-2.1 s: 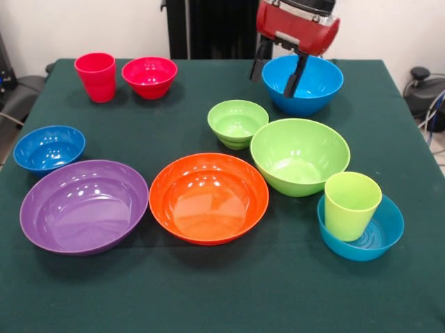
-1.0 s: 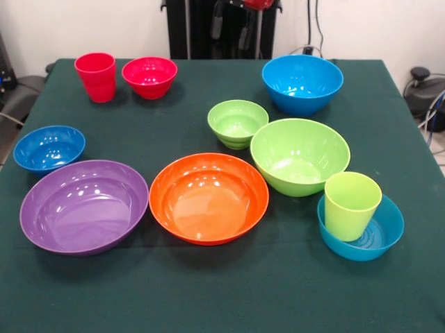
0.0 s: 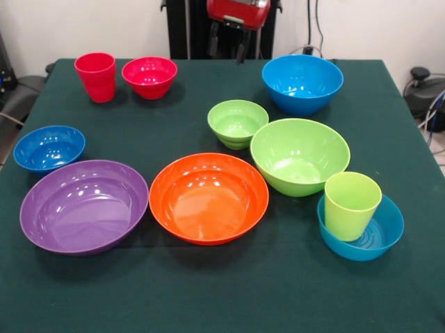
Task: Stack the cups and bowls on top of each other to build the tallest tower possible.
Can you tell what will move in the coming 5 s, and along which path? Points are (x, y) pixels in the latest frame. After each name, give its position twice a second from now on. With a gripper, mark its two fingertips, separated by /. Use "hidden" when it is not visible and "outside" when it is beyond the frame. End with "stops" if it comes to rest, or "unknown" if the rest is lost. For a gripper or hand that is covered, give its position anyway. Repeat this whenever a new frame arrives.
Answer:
gripper: (237, 61)/(216, 55) (220, 57)/(199, 51) (208, 62)/(187, 57) (201, 76)/(180, 71) (185, 76)/(163, 71) (174, 75)/(153, 69) (179, 82)/(158, 77) (187, 84)/(166, 80) (187, 77)/(167, 73) (187, 72)/(168, 68) (190, 74)/(171, 71)

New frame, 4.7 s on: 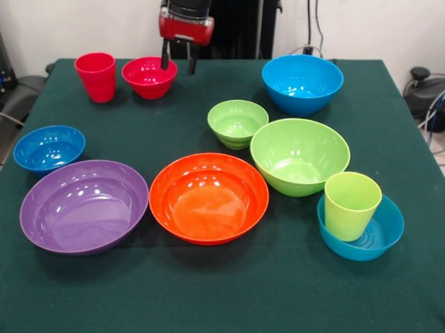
gripper: (189, 73)/(169, 69) (189, 74)/(170, 71) (188, 71)/(169, 68) (187, 73)/(168, 69) (177, 75)/(177, 75) (176, 75)/(176, 75) (185, 76)/(165, 73) (185, 77)/(166, 74) (185, 80)/(166, 78) (184, 82)/(165, 79) (180, 80)/(159, 77)

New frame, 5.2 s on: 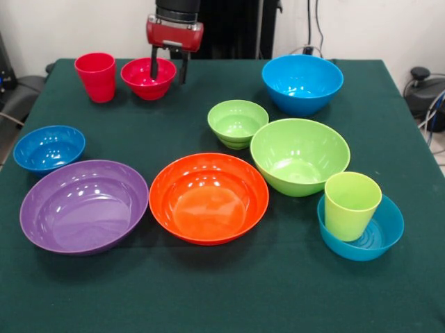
small red bowl: (148, 78) (148, 78) (148, 78) (150, 77) (152, 72) (165, 61) (192, 51) (219, 54) (245, 65) (266, 87) (263, 108)
gripper: (179, 82)/(159, 78) (184, 84)/(164, 81) (188, 84)/(169, 82) (174, 81)/(171, 80) (172, 76)/(172, 75) (187, 64)/(187, 64) (219, 57)/(219, 57) (244, 63)/(244, 63) (273, 76)/(273, 76) (294, 98)/(294, 98) (293, 123)/(293, 123)

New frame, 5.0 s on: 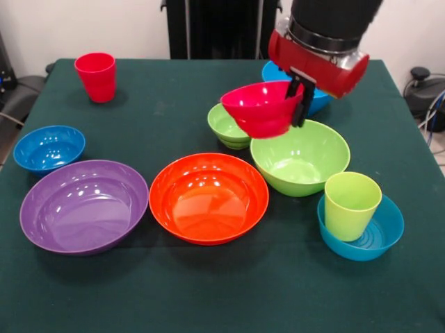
small red bowl: (263, 108) (287, 128) (316, 145) (334, 156) (349, 160) (358, 162) (358, 161) (348, 166) (345, 169) (350, 172) (362, 176)
gripper: (296, 128)/(296, 128) (324, 151)/(324, 151) (349, 166)/(349, 166) (365, 179)/(365, 179) (381, 183)/(381, 183) (388, 183)/(388, 183) (385, 182)/(385, 182) (371, 190)/(371, 190) (367, 193)/(367, 193) (377, 195)/(377, 195) (391, 199)/(391, 199)

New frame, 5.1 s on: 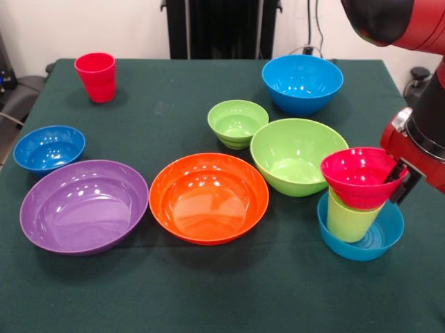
small red bowl: (364, 177) (364, 178) (362, 178) (362, 178) (362, 178) (360, 176) (358, 170) (359, 160) (367, 157) (368, 157) (370, 162)
gripper: (390, 198)/(390, 198) (392, 200)/(392, 200) (389, 199)/(389, 199) (388, 199)/(388, 199) (388, 199)/(388, 199) (388, 199)/(388, 199) (384, 195)/(384, 195) (382, 183)/(382, 183) (393, 179)/(393, 179) stops

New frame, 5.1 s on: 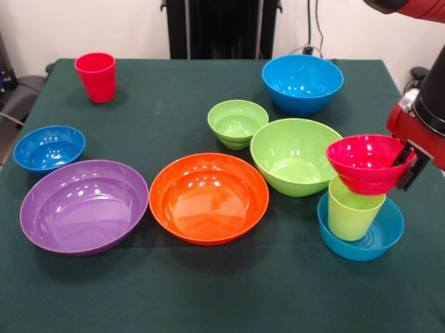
small red bowl: (371, 163) (380, 176) (380, 178) (368, 177) (360, 178) (357, 177) (354, 176) (354, 177) (361, 181) (357, 176) (360, 176)
gripper: (397, 184)/(397, 184) (412, 198)/(412, 198) (409, 197)/(409, 197) (395, 197)/(395, 197) (385, 198)/(385, 198) (383, 197)/(383, 197) (378, 196)/(378, 196) (380, 199)/(379, 198) (388, 209)/(364, 189) (395, 184)/(371, 162) (420, 166)/(392, 145)

